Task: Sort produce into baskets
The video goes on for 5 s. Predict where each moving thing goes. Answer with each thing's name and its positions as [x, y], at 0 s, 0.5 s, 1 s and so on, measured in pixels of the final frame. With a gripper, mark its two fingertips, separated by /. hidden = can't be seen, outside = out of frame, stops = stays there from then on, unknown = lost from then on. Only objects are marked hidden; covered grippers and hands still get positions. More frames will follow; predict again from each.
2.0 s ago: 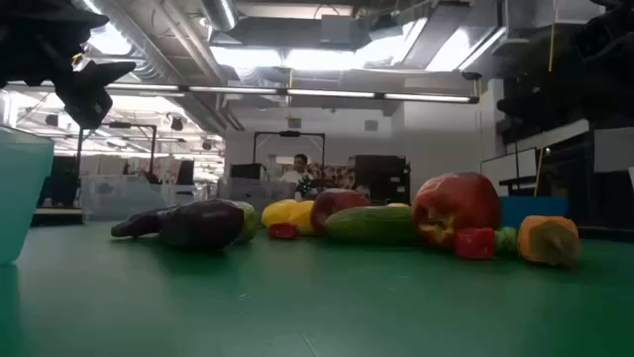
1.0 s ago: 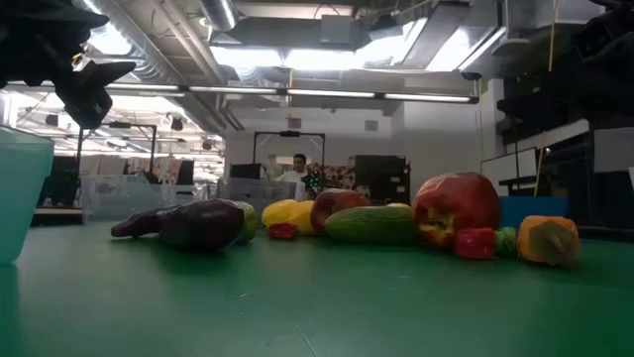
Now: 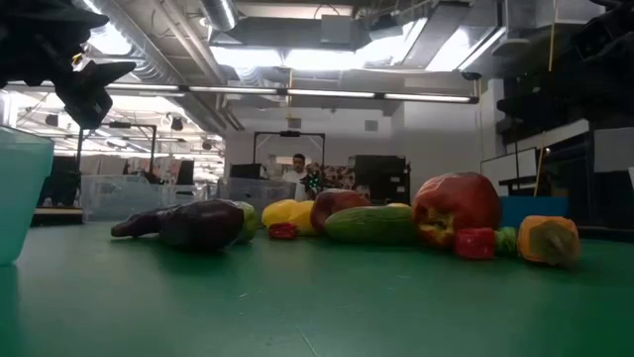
small cream-colored vegetable: hidden hidden hidden hidden hidden hidden hidden hidden hidden [221, 173] [236, 158]
robot's left gripper: [132, 64]/[105, 22] [147, 76]/[130, 41] [150, 73]/[135, 38] [169, 10]/outside [195, 111]/[210, 100] [173, 167]/[193, 163] [168, 203]/[187, 204] [170, 218]/[189, 219] [175, 218]/[185, 219] [197, 192]/[207, 191] [249, 143]/[259, 142]
robot's right gripper: [540, 92]/[503, 115] [540, 92]/[503, 115] [532, 74]/[501, 111] [514, 78]/[497, 112] [514, 89]/[498, 123] [514, 90]/[498, 123] [519, 87]/[499, 123] stops

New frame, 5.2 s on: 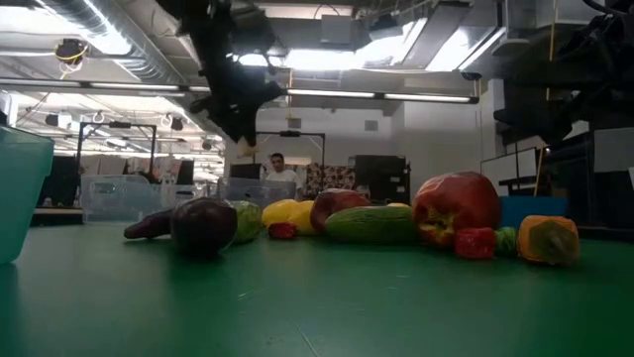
small cream-colored vegetable: [246, 149] [246, 154] [247, 108] hidden hidden hidden hidden hidden hidden hidden hidden
robot's left gripper: [243, 146]/[252, 146] [249, 152]/[258, 149] [235, 82]/[234, 61] outside [0, 23]/outside outside outside outside outside outside [70, 127]/[69, 104]

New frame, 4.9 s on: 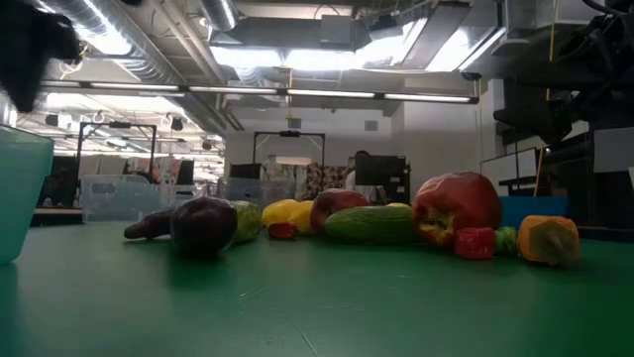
slender purple eggplant: [174, 223] [174, 223] [174, 223] [170, 223] [168, 212] [168, 197] [167, 182] [87, 88] [48, 24] hidden hidden
robot's left gripper: [33, 115]/[9, 79] [165, 151]/[179, 144] [206, 159]/[225, 159] [188, 209]/[207, 210] [188, 223]/[205, 222] [191, 235]/[200, 236] [177, 201]/[187, 196] [76, 111]/[81, 85] outside outside outside

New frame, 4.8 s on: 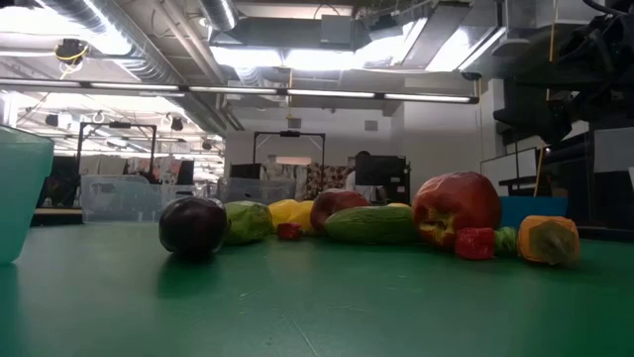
robot's left gripper: outside outside outside outside outside outside outside outside [178, 36]/outside [196, 112]/[224, 84] [222, 134]/[204, 127]

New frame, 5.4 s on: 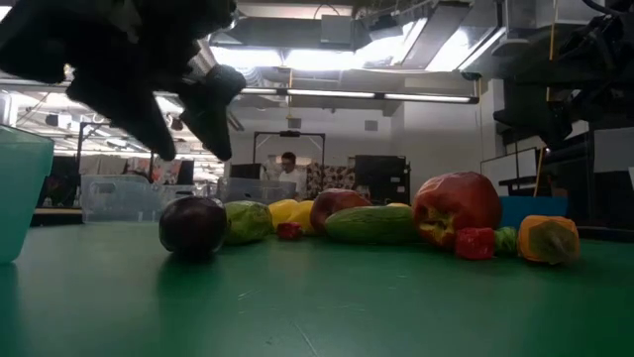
dark purple eggplant: [193, 226] [193, 226] [199, 227] [156, 167] [113, 107] hidden hidden hidden hidden hidden hidden
light green gourd: [244, 222] [244, 222] [246, 222] [251, 223] [257, 223] stops
teal plastic basket: [22, 192] [22, 192] [24, 192] [28, 192] [33, 192] stops
robot's left gripper: [224, 161]/[169, 159] [222, 198]/[155, 205] [220, 236]/[160, 248] [251, 212]/[223, 221] [190, 131]/[174, 126] outside outside outside outside outside outside

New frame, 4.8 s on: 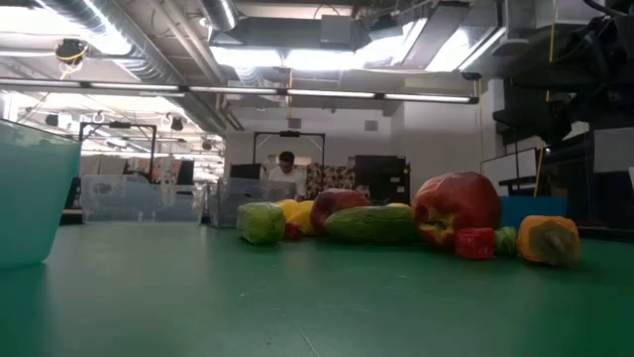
light green gourd: [261, 223] [261, 223] [261, 223] [261, 223] [261, 223] [257, 223] [256, 216] [263, 186] [258, 160] [248, 145] [244, 165]
robot's left gripper: outside [25, 39]/[59, 4] [263, 83]/[253, 78] [299, 116]/[267, 105] [271, 197]/[228, 196] [274, 220]/[230, 227] [269, 225]/[244, 230] [271, 208]/[259, 210] [269, 122]/[279, 123] [251, 146]/[261, 147] [250, 169]/[260, 168]

